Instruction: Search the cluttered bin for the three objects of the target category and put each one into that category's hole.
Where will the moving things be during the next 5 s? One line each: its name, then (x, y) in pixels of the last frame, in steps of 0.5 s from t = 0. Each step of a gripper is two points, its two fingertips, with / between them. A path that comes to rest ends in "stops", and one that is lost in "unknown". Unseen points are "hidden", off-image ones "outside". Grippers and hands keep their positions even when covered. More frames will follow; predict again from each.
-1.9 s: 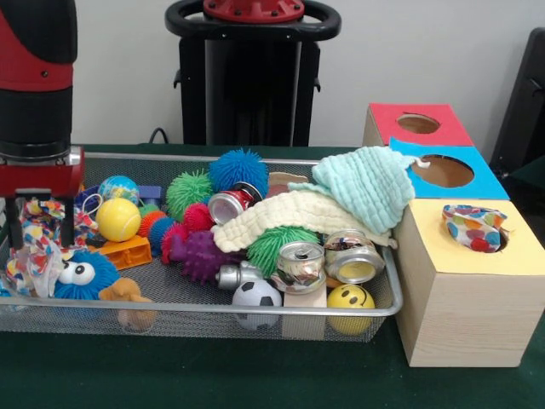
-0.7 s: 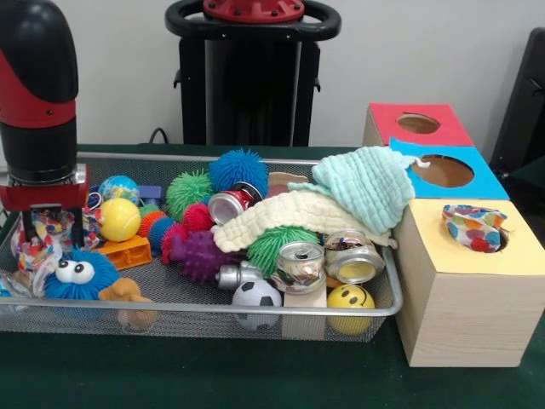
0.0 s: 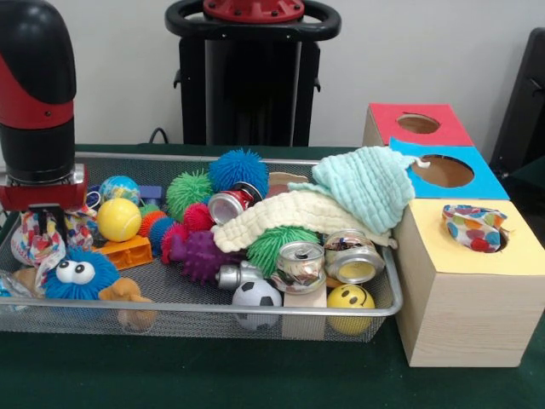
crumpled polka-dot paper: (54, 238) (60, 225) (90, 178) (146, 142) (204, 133) (274, 104) (365, 78) (457, 86) (470, 120) (446, 144) (450, 147)
gripper: (52, 249)/(52, 249) (54, 241)/(54, 241) (86, 185)/(86, 185) (147, 143)/(147, 143) (196, 141)/(196, 141) (264, 120)/(264, 120) (353, 86)/(353, 86) (444, 101)/(444, 101) (455, 135)/(455, 135) (427, 157)/(427, 157) (428, 159)/(428, 159)

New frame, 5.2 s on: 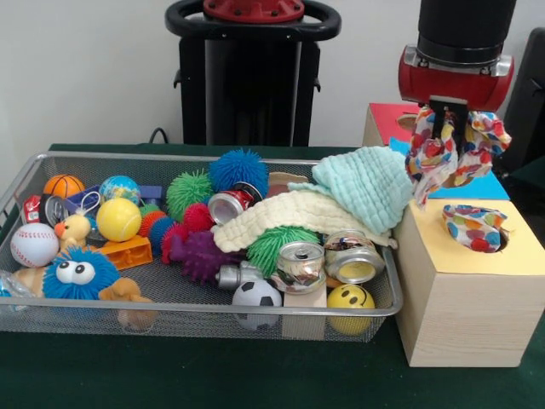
crumpled polka-dot paper: (453, 148) (464, 171) (453, 206) (469, 230) (497, 232) (501, 231) (489, 223) (466, 209) (449, 210) (454, 214) (474, 219)
gripper: (435, 160)/(435, 160) (446, 182)/(446, 182) (432, 218)/(432, 218) (452, 246)/(452, 246) (486, 249)/(486, 249) (491, 248)/(491, 248) (471, 241)/(471, 241) (441, 218)/(441, 218) (424, 224)/(424, 224) (428, 230)/(428, 230) (452, 234)/(452, 234)

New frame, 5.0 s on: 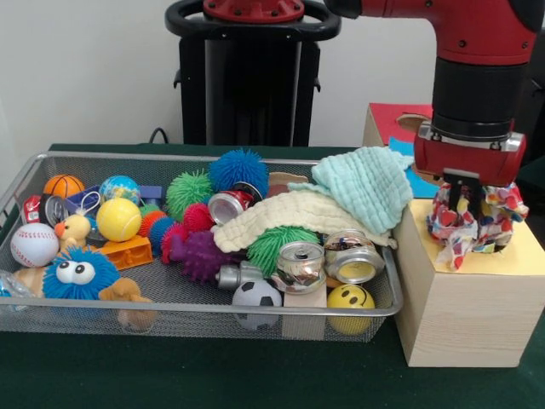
crumpled polka-dot paper: (473, 219) (485, 222) (484, 221) (479, 225) (478, 230) (477, 232) (477, 235) (478, 239) stops
gripper: (454, 234)/(454, 234) (468, 236)/(468, 236) (459, 241)/(459, 241) (448, 251)/(448, 251) (444, 264)/(444, 264) (443, 268)/(443, 268) (441, 277)/(441, 277) (440, 282)/(440, 282) (439, 283)/(439, 283) (462, 288)/(437, 283) (462, 289)/(436, 283)

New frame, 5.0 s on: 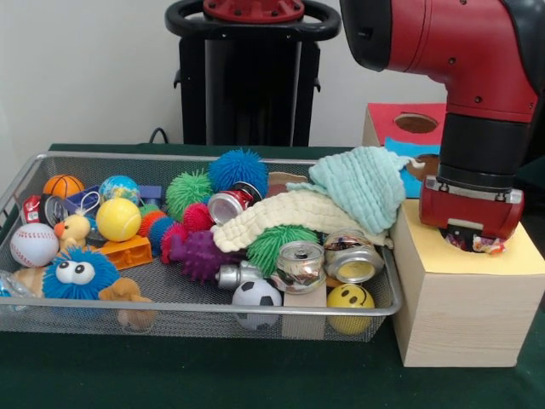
crumpled polka-dot paper: (477, 241) (477, 239) (476, 231) (480, 224) (481, 220) (483, 217) (486, 215) stops
gripper: (462, 289)/(435, 283) (462, 287)/(435, 282) (463, 272)/(436, 266) (468, 251)/(441, 245) (469, 242)/(442, 236) (469, 242)/(442, 236) (470, 232)/(442, 226) (430, 198)/(392, 188) (428, 182)/(389, 173) (495, 110)/(455, 103) (499, 96)/(480, 93)

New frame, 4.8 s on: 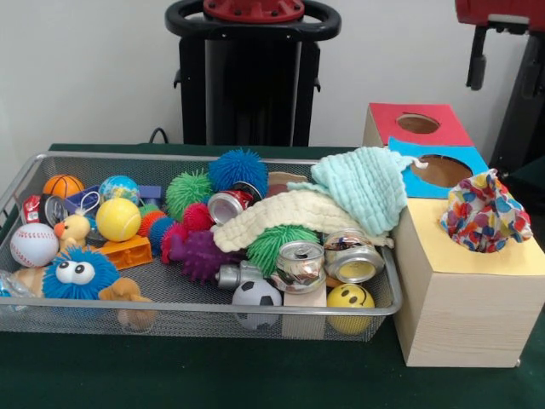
crumpled polka-dot paper: (485, 213) (485, 213) (485, 213) (485, 213) (485, 213) (486, 216) (486, 217) (488, 218) (488, 221) (484, 222) (481, 224)
gripper: (507, 95)/(476, 91) (486, 98)/(486, 98) (495, 109)/(495, 109) (498, 138)/(498, 138) (486, 167)/(486, 167) (472, 178)/(472, 178) (457, 205)/(457, 205) (472, 224)/(472, 224) (481, 237)/(481, 237) (449, 244)/(449, 244) (447, 244)/(447, 244)

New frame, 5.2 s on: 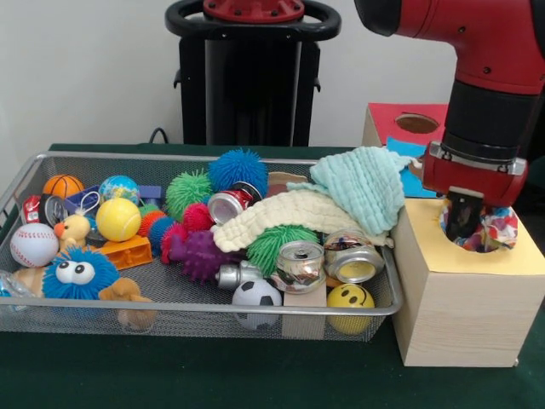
crumpled polka-dot paper: (481, 227) (481, 234) (482, 238) (480, 229) (479, 220) stops
gripper: (446, 248)/(446, 248) (440, 269)/(440, 269) (435, 283)/(435, 283) (438, 267)/(438, 267) (440, 186)/(440, 186) (426, 154)/(426, 154) (425, 159)/(425, 159) (434, 162)/(434, 162) (447, 163)/(447, 163) (464, 187)/(464, 187) (467, 188)/(467, 188)

